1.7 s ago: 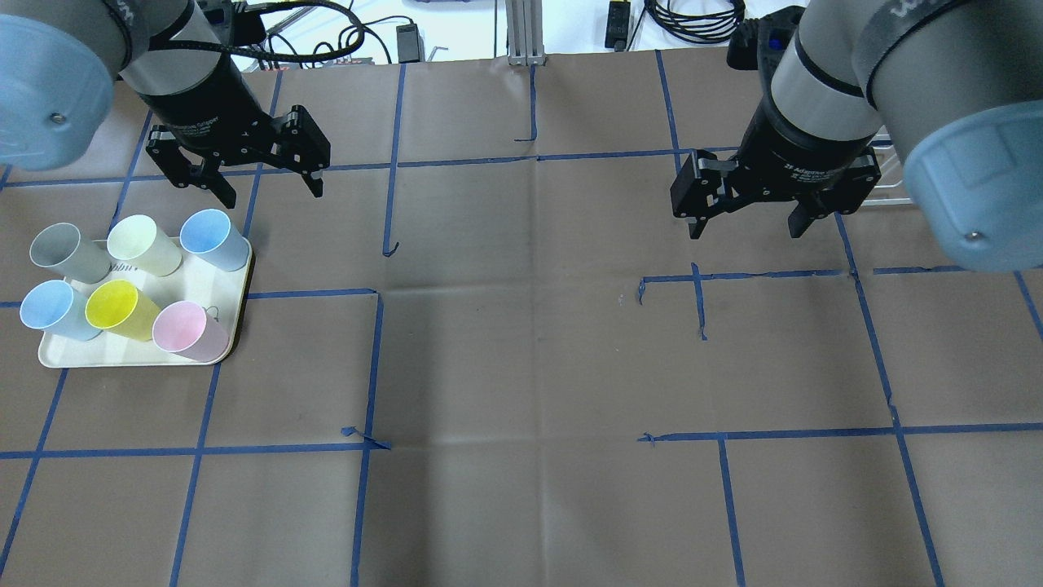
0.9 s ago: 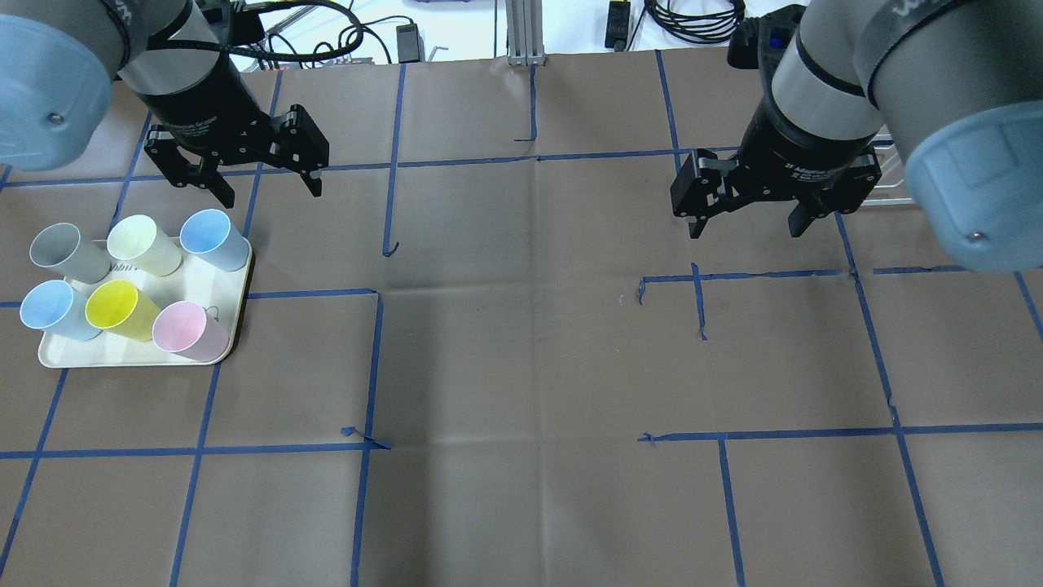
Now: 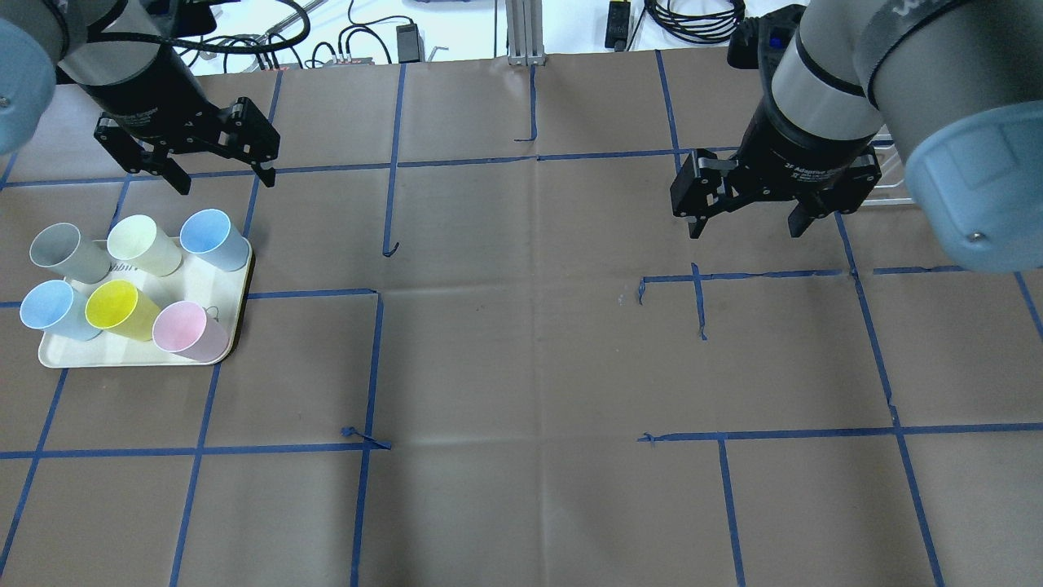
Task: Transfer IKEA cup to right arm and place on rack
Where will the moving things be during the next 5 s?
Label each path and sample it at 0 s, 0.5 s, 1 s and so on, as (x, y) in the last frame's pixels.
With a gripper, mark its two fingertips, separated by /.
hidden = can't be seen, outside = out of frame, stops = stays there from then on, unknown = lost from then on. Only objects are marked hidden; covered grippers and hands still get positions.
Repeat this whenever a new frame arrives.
light blue cup: (215, 240) (215, 240) (215, 240) (215, 240) (215, 240) (215, 240) (215, 240) (215, 241) (213, 241) (207, 234) (197, 223)
robot's left gripper: (193, 189)/(270, 181) (160, 163)/(231, 159) (125, 151)/(191, 149) (149, 180)/(211, 176) (185, 213)/(242, 209) (198, 227)/(253, 223) (207, 236)/(260, 232) (211, 238)/(261, 235) (230, 239)/(240, 239) (229, 231)/(231, 231) (218, 221)/(220, 221)

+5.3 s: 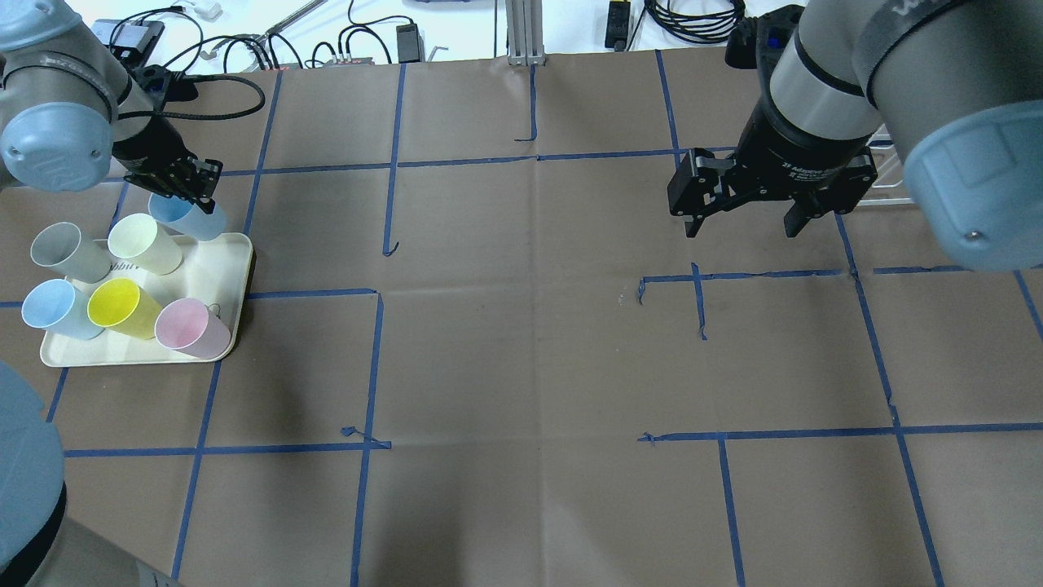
light blue cup: (187, 214) (159, 179) (198, 158) (251, 138) (319, 108) (368, 89) (416, 70) (456, 88) (515, 108) (519, 113) (523, 118)
robot's left gripper: (209, 210)/(211, 210) (179, 175)/(182, 175) (206, 139)/(208, 139) (268, 132)/(270, 132) (331, 107)/(332, 107) (384, 84)/(385, 85) (421, 88)/(422, 89) (457, 112)/(458, 113) (516, 134)/(517, 136) (526, 140)/(527, 142) (528, 149)/(529, 150)
robot's right gripper: (691, 230)/(782, 230) (631, 219)/(709, 228) (587, 191)/(653, 219) (572, 173)/(629, 217) (562, 149)/(604, 206) (570, 117)/(600, 180) (579, 82)/(595, 151) (586, 77)/(591, 141) (595, 76)/(595, 139) (628, 60)/(621, 125) (610, 74)/(599, 136)

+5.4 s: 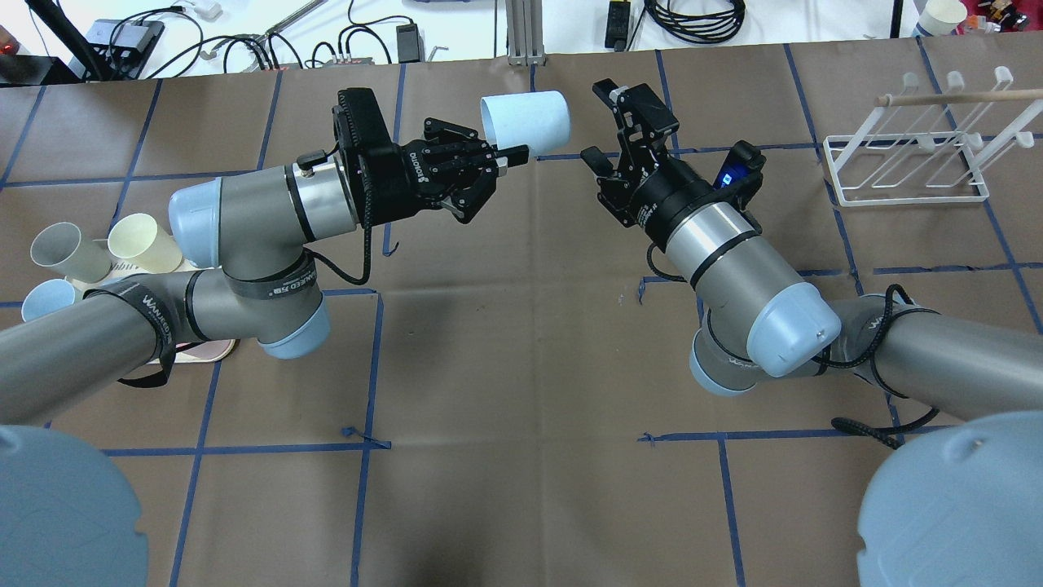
light blue cup: (526, 122) (526, 122) (525, 121) (526, 122) (526, 124) (526, 122) (525, 121) (525, 119) (532, 110) (559, 79) (610, 51)
robot's left gripper: (527, 149)/(528, 151) (527, 149)/(528, 151) (528, 149)/(529, 151) (528, 149)/(529, 151) (528, 149)/(529, 151) (527, 149)/(528, 150) (527, 148)/(528, 150) (523, 137)/(530, 150) (490, 112)/(520, 159) (426, 89)/(459, 127) (364, 69)/(405, 80)
robot's right gripper: (600, 85)/(588, 147) (580, 85)/(566, 148) (558, 74)/(546, 139) (547, 75)/(537, 138) (537, 78)/(528, 141) (535, 77)/(526, 140) (531, 78)/(524, 131) (529, 79)/(523, 126) (529, 78)/(523, 125) (546, 41)/(542, 88) outside/(629, 37)

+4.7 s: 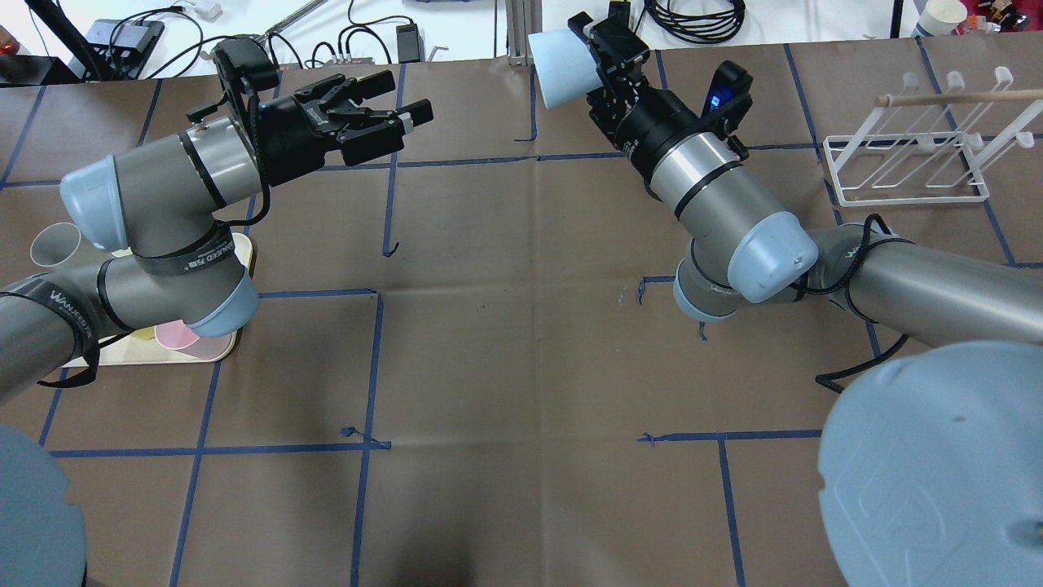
light blue cup: (570, 65) (641, 43) (725, 33) (812, 29) (876, 21) (918, 26) (919, 39) (922, 50) (922, 61) (912, 77) (896, 99)
robot's left gripper: (395, 78)/(431, 105) (341, 70)/(387, 73) (302, 68)/(353, 54) (295, 92)/(354, 76) (269, 134)/(334, 116) (240, 151)/(312, 133) (245, 144)/(320, 139) (255, 141)/(328, 135) (243, 147)/(316, 143) stops
robot's right gripper: (578, 17)/(578, 62) outside/(663, 25) outside outside outside outside (901, 13)/(944, 12) (902, 28)/(945, 28) (900, 45)/(941, 46) (896, 49)/(946, 51) (894, 48)/(950, 50)

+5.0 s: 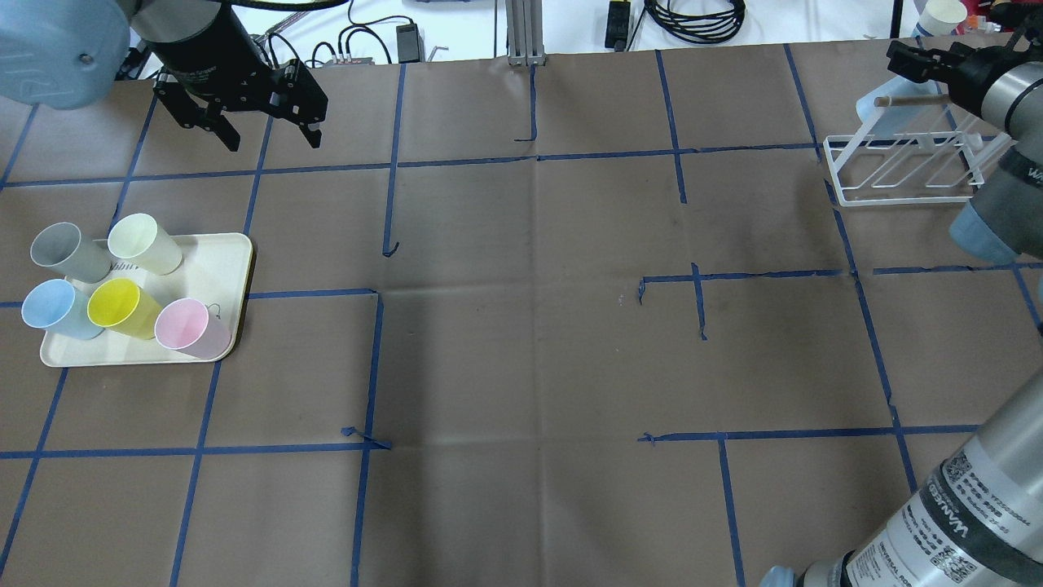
robot's left gripper: (241, 146)/(315, 143) (240, 149)/(314, 145) (195, 180)/(267, 175) (151, 248)/(221, 243) (114, 278)/(181, 273) (144, 296)/(206, 290) (169, 310)/(227, 305) (186, 330)/(242, 325) (193, 336)/(245, 332) (203, 332)/(230, 330) (206, 327)/(209, 327)
robot's right gripper: (894, 48)/(950, 50) (891, 37)/(946, 42) outside outside outside outside/(600, 7) outside/(560, 27) outside/(543, 30) outside/(538, 26) outside/(531, 26) outside/(527, 23)

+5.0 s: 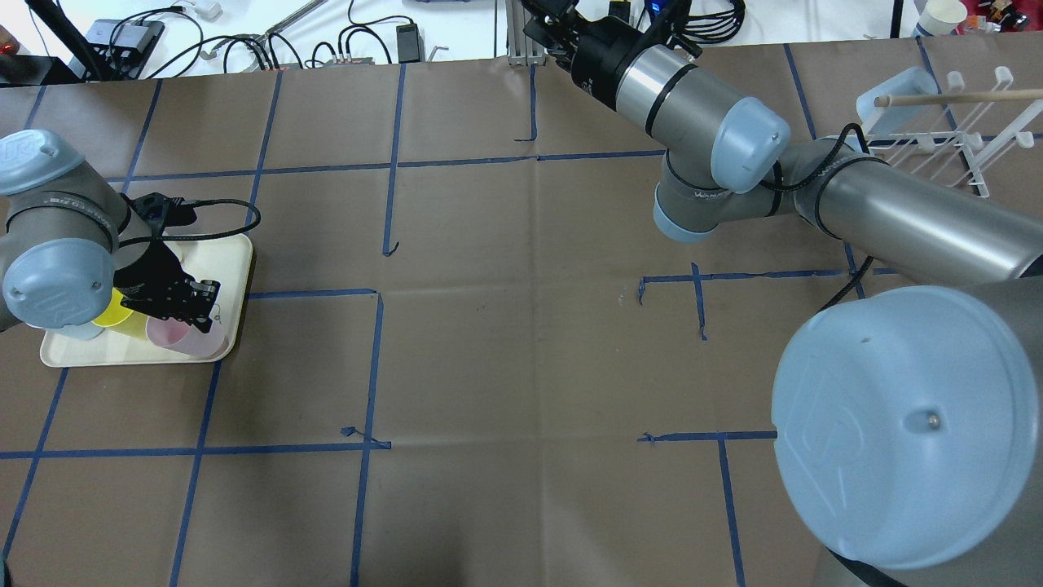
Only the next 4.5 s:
pink cup: (184, 331) (153, 296) (114, 229) (118, 157) (199, 103) (277, 75) (337, 73) (405, 82) (466, 98) (467, 119)
robot's left gripper: (206, 327)/(209, 327) (175, 294)/(178, 293) (137, 220)/(140, 220) (127, 153)/(129, 153) (219, 99)/(221, 99) (283, 73)/(284, 73) (338, 84)/(339, 84) (414, 101)/(415, 102) (467, 122)/(468, 123) (468, 142)/(469, 143)
robot's right gripper: outside/(527, 23) outside/(527, 22) outside/(526, 21) outside/(526, 19) outside/(523, 30) outside/(510, 46) (505, 9)/(509, 71) (512, 48)/(516, 109) (516, 54)/(519, 115) (532, 53)/(534, 114)

